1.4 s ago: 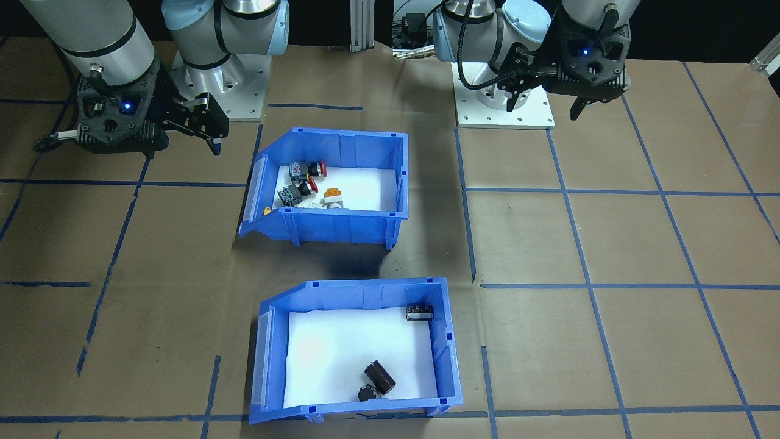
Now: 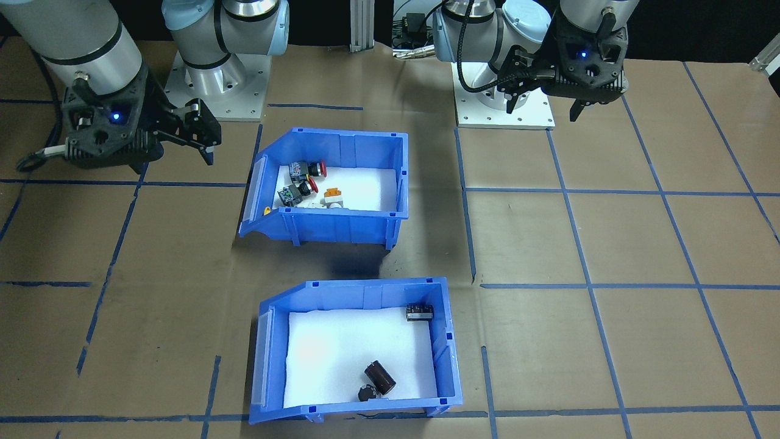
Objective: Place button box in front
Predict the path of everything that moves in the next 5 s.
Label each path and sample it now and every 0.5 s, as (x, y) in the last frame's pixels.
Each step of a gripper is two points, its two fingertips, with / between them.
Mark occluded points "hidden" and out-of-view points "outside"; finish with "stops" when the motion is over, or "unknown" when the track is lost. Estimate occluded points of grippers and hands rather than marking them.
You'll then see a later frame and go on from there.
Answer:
blue bin with black capacitors: (356, 349) (356, 349) (356, 349) (356, 349) (356, 349) (356, 349) (356, 349) (354, 352) (351, 360) (347, 367) (283, 393)
left gripper: (138, 172)/(210, 163) (162, 208)/(222, 194) (187, 244)/(234, 225) (228, 275)/(261, 249) (308, 292)/(324, 258) (360, 315)/(367, 278) (369, 325)/(373, 288) (369, 328)/(372, 296) (368, 326)/(370, 304) (367, 324)/(368, 313) (297, 350)/(300, 339)
right gripper: (509, 111)/(573, 121) (490, 117)/(549, 116) (470, 123)/(525, 111) (445, 128)/(489, 107) (407, 131)/(425, 108) (390, 136)/(397, 114) (372, 142)/(376, 120) (362, 147)/(365, 127) (361, 148)/(363, 134) (361, 149)/(362, 140) (359, 147)/(360, 140)

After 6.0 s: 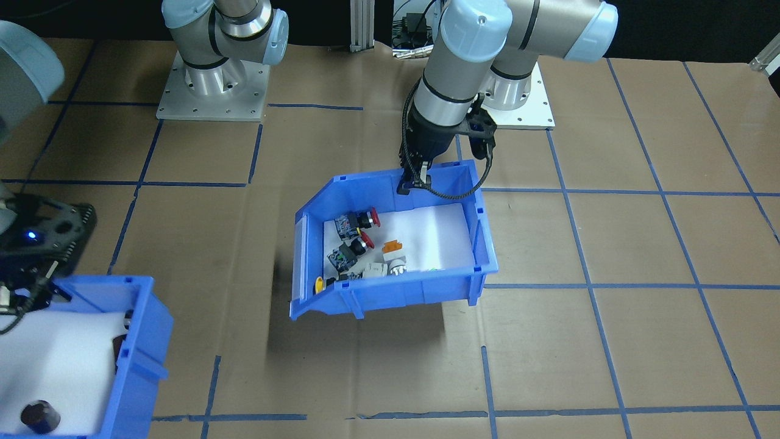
blue bin with push buttons: (396, 243) (368, 280) (352, 311) (357, 329) (358, 338) (360, 346) stops
blue bin with black capacitors: (51, 363) (67, 309) (85, 267) (104, 251) (112, 241) (121, 230) (150, 213) (179, 195) (213, 184) (254, 183) (288, 187)
left gripper: (15, 310)/(19, 300) (30, 258)/(34, 250) (49, 220)/(53, 213) (73, 206)/(76, 199) (84, 196)/(88, 189) (99, 185)/(102, 179) (137, 168)/(139, 162) (175, 151)/(176, 145) (218, 140)/(219, 134) (270, 141)/(270, 135) (306, 146)/(306, 140)
right gripper: (403, 194)/(406, 187) (383, 233)/(385, 226) (372, 265)/(374, 258) (376, 283)/(377, 275) (374, 296)/(376, 288) (374, 303)/(378, 293) (394, 240)/(418, 230) (415, 178)/(458, 167) (435, 127)/(493, 120) (453, 97)/(517, 101) (469, 90)/(533, 96)

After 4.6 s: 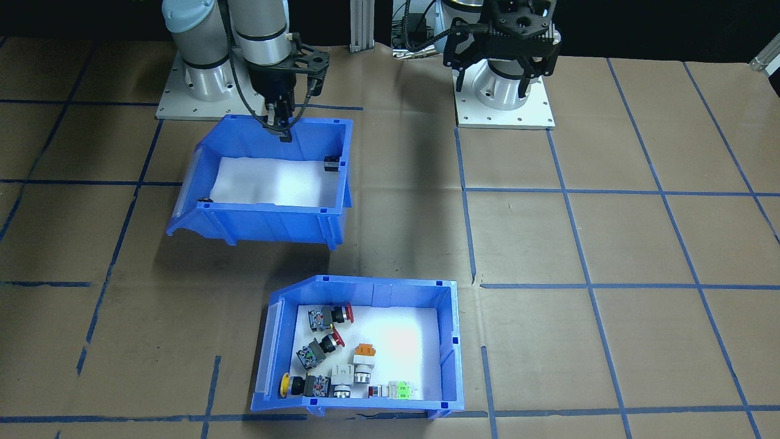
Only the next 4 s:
blue bin with black capacitors: (266, 183) (297, 188) (317, 192) stops
left gripper: (284, 141)/(284, 135) (315, 148)/(315, 142) (330, 149)/(330, 141) (318, 140)/(317, 128) (306, 130)/(305, 115) (270, 135)/(285, 120) (219, 148)/(259, 136) (168, 161)/(233, 152) (139, 159)/(208, 160)
right gripper: (458, 89)/(524, 96) (472, 91)/(536, 96) (482, 96)/(544, 99) (484, 109)/(546, 111) (487, 121)/(548, 123) (487, 124)/(548, 125) (487, 123)/(546, 123) stops

